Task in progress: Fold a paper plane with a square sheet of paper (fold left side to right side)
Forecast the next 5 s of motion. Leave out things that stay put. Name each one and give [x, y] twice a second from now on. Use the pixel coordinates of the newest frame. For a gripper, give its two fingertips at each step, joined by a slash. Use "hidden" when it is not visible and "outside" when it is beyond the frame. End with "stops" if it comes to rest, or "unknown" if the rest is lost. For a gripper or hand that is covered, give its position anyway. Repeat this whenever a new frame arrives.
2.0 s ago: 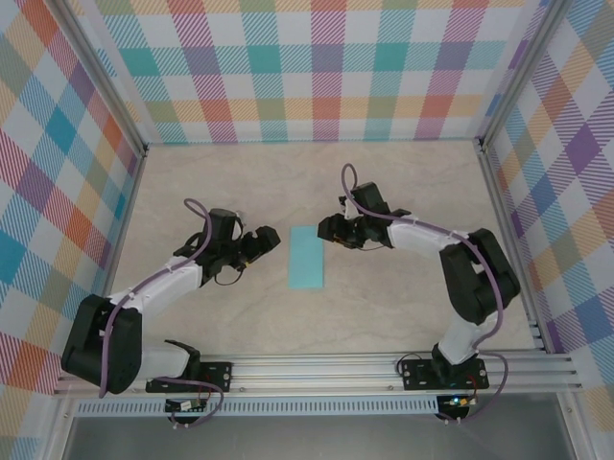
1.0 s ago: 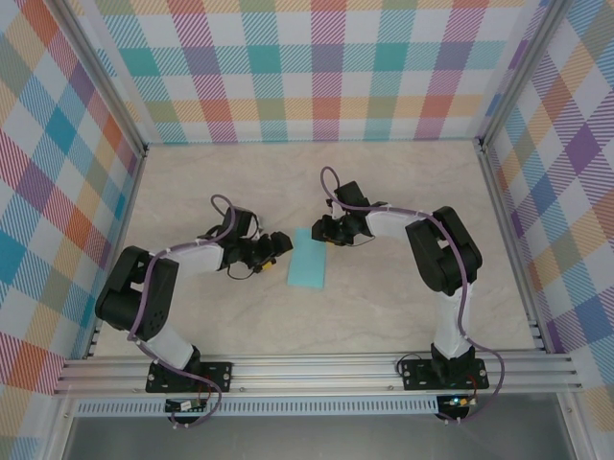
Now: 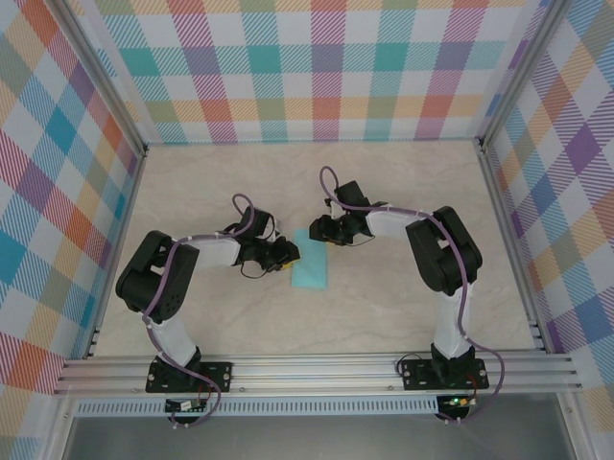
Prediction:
robot's left gripper: [296, 261]/[300, 259] [300, 262]/[300, 262] [301, 263]/[301, 263] [302, 261]/[302, 261] [301, 262]/[302, 261] [289, 239]/[296, 234] [319, 239]/[321, 238] [321, 244]/[321, 244] stops
robot's right gripper: [311, 237]/[322, 240] [316, 229]/[336, 228] [307, 297]/[328, 276] [299, 293]/[314, 271] [304, 280]/[304, 280] [307, 285]/[307, 285] [307, 287]/[307, 287] [307, 287]/[308, 287] [314, 275]/[314, 275] [319, 273]/[319, 273] [321, 272]/[321, 272]

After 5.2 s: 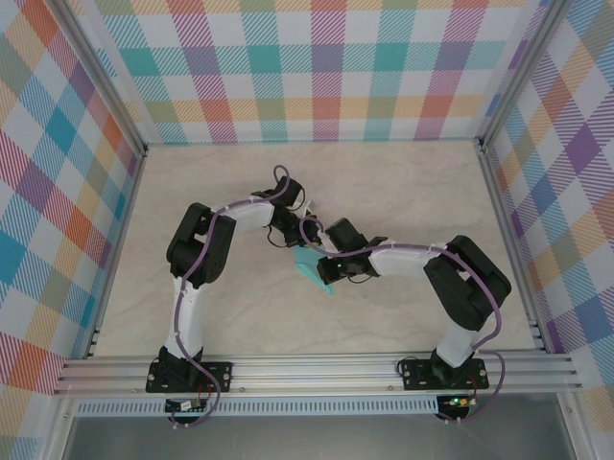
robot's left gripper: [321, 245]/[321, 245] [321, 245]/[321, 245] [321, 245]/[321, 245] [321, 245]/[321, 245] [319, 244]/[321, 243] [296, 228]/[297, 228] [304, 257]/[304, 257] [311, 267]/[311, 267] [308, 274]/[308, 274] stops

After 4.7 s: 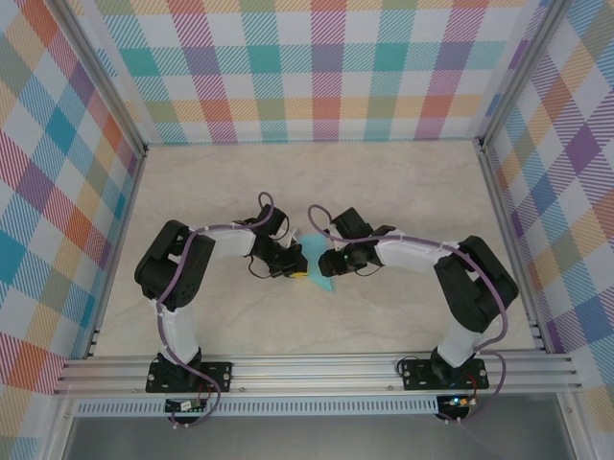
robot's left gripper: [307, 274]/[307, 274] [307, 274]/[307, 274] [307, 274]/[307, 274] [307, 274]/[307, 274] [307, 274]/[307, 274] [307, 274]/[307, 274] [307, 274]/[307, 274] [308, 274]/[308, 274] [319, 283]/[319, 283] [319, 286]/[319, 286] [311, 281]/[311, 281]
robot's right gripper: [323, 269]/[335, 266] [315, 283]/[320, 282] [314, 288]/[319, 288] [316, 291]/[320, 291] [322, 296]/[325, 296] [321, 279]/[321, 279] [327, 289]/[327, 289] stops

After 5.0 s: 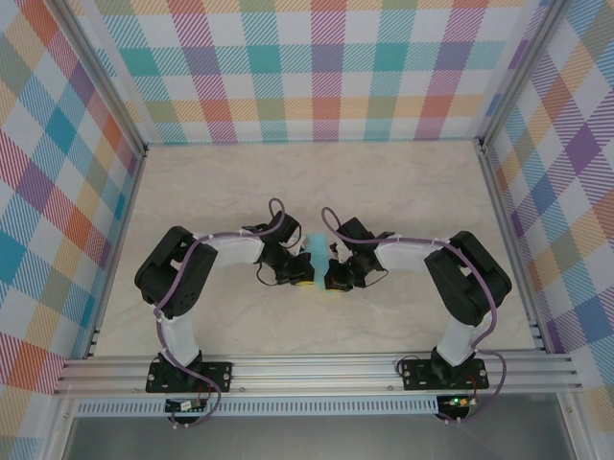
robot's left gripper: [311, 281]/[311, 281] [294, 271]/[294, 271] [268, 256]/[275, 253] [287, 265]/[298, 258] [302, 264]/[311, 259] [305, 261]/[311, 258] [305, 261]/[311, 257] [306, 257]/[312, 254] [307, 255]/[313, 251] [306, 250]/[315, 245] [299, 223]/[311, 215]
robot's right gripper: [328, 290]/[328, 290] [328, 289]/[328, 289] [329, 280]/[339, 282] [327, 266]/[342, 266] [332, 268]/[345, 268] [334, 265]/[351, 264] [316, 279]/[335, 271] [312, 283]/[326, 273] [316, 281]/[328, 272] [321, 278]/[327, 273] [324, 280]/[329, 276]

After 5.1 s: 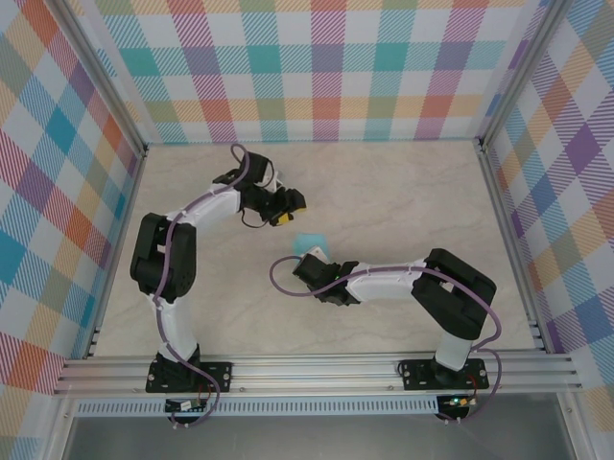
robot's left gripper: [293, 218]/[305, 209] [269, 237]/[282, 227] [295, 267]/[305, 261] [305, 265]/[314, 259] stops
robot's right gripper: [324, 280]/[329, 276] [323, 280]/[328, 277] [323, 280]/[328, 278] [324, 280]/[328, 278] [323, 280]/[328, 278] [321, 280]/[328, 278] [324, 281]/[335, 278] [329, 258]/[337, 259] [319, 257]/[324, 259] stops

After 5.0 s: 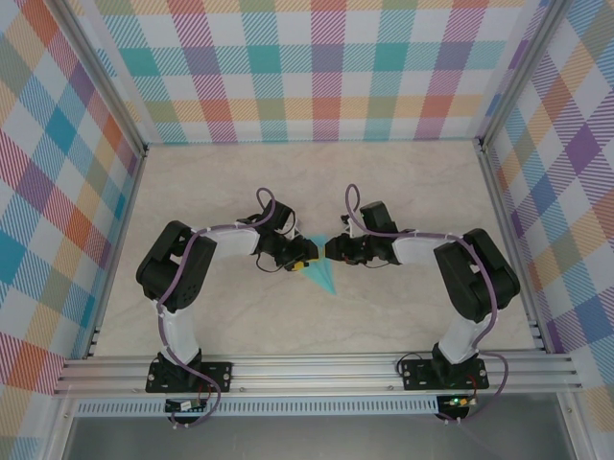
robot's left gripper: [308, 265]/[318, 260] [308, 265]/[318, 260] [308, 265]/[318, 260] [308, 265]/[318, 260] [308, 265]/[318, 260] [309, 256]/[317, 252] [319, 251]/[323, 249] [317, 257]/[321, 256] stops
robot's right gripper: [323, 254]/[328, 256] [322, 256]/[326, 258] [325, 257]/[326, 258] [327, 260]/[328, 260] [327, 261]/[328, 261] [327, 261]/[328, 261] [326, 261]/[328, 261] [326, 261]/[328, 262] [327, 259]/[336, 260] [318, 275]/[323, 275] [319, 280]/[324, 281]

